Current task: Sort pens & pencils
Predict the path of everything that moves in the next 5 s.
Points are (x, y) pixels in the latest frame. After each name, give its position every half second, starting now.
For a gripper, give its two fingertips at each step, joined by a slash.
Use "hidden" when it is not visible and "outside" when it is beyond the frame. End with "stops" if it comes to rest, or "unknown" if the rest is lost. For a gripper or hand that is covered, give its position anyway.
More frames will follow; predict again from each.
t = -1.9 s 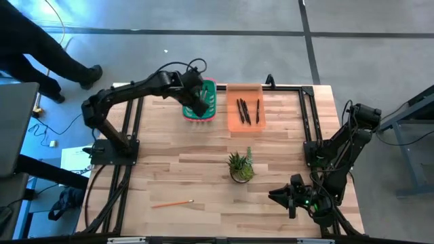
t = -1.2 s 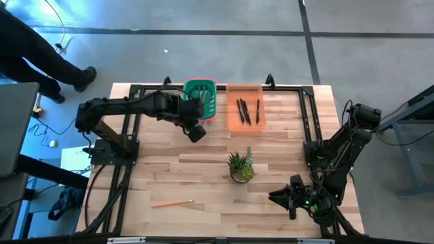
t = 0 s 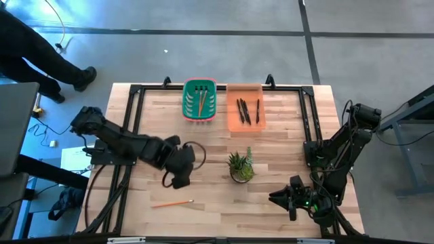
robot's left gripper: (187, 163)/(187, 164) (182, 183)/(182, 183) (172, 200)/(172, 200) (169, 202)/(169, 202) (168, 205)/(168, 206) (169, 203)/(170, 208) (171, 201)/(172, 206) (177, 196)/(178, 201) (178, 196)/(179, 201) (179, 200)/(180, 205) (179, 201)/(180, 206)

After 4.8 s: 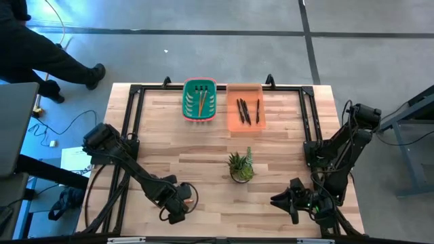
orange pencil: (173, 203) hidden hidden hidden hidden hidden (186, 237) stops
robot's left gripper: (179, 200)/(180, 204) (178, 201)/(179, 205) (178, 202)/(178, 203) (176, 199)/(176, 199) (183, 193)/(183, 194) (185, 189)/(185, 189) (185, 187)/(186, 189) (185, 187)/(185, 190) (184, 187)/(185, 189) (185, 198)/(185, 200) (173, 219)/(173, 222)

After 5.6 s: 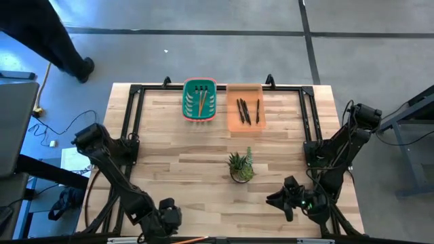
robot's left gripper: (178, 231)/(177, 234) (184, 233)/(184, 236) (184, 235)/(184, 238) (185, 237)/(185, 240) (185, 241)/(185, 243) (182, 242)/outside (180, 243)/outside (178, 241)/outside (177, 242)/outside (175, 241)/outside (173, 243)/outside

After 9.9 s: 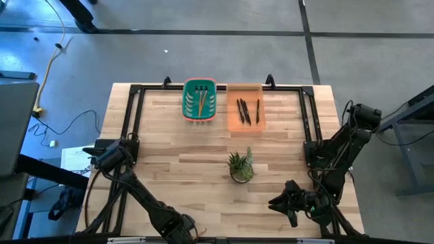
orange pencil: (190, 243) (190, 243) (190, 243) (190, 243) (189, 237) (186, 228) (189, 206) (193, 181) (197, 159) (201, 149) (205, 140)
robot's left gripper: outside outside outside outside outside (180, 238)/(181, 238) (183, 219)/(184, 219) (186, 191)/(186, 191) (193, 164)/(193, 165) (196, 151)/(196, 151) (202, 145)/(202, 145)
robot's right gripper: (268, 208)/(269, 204) (268, 208)/(269, 204) (269, 208)/(269, 204) (269, 209)/(269, 205) (269, 208)/(269, 205) (269, 208)/(269, 205) (269, 209)/(269, 205) (269, 208)/(269, 204) (267, 204)/(268, 200) (265, 201)/(266, 197) (264, 198)/(265, 195)

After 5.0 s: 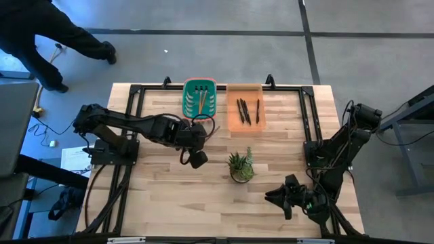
orange pencil: (205, 140) (205, 121) (205, 102) (203, 92) (202, 93) (201, 97) (200, 99) (199, 101) stops
robot's left gripper: (202, 145)/(202, 145) (206, 129)/(206, 129) (205, 110)/(205, 110) (200, 98)/(200, 98) (200, 101)/(200, 101) (199, 105)/(199, 105) (196, 107)/(196, 107) (193, 107)/(193, 107) (192, 107)/(194, 108) (195, 103)/(198, 104) (208, 102)/(210, 104)
robot's right gripper: (264, 198)/(265, 195) (264, 196)/(265, 193) (264, 196)/(265, 192) (262, 191)/(263, 187) (260, 188)/(261, 185) stops

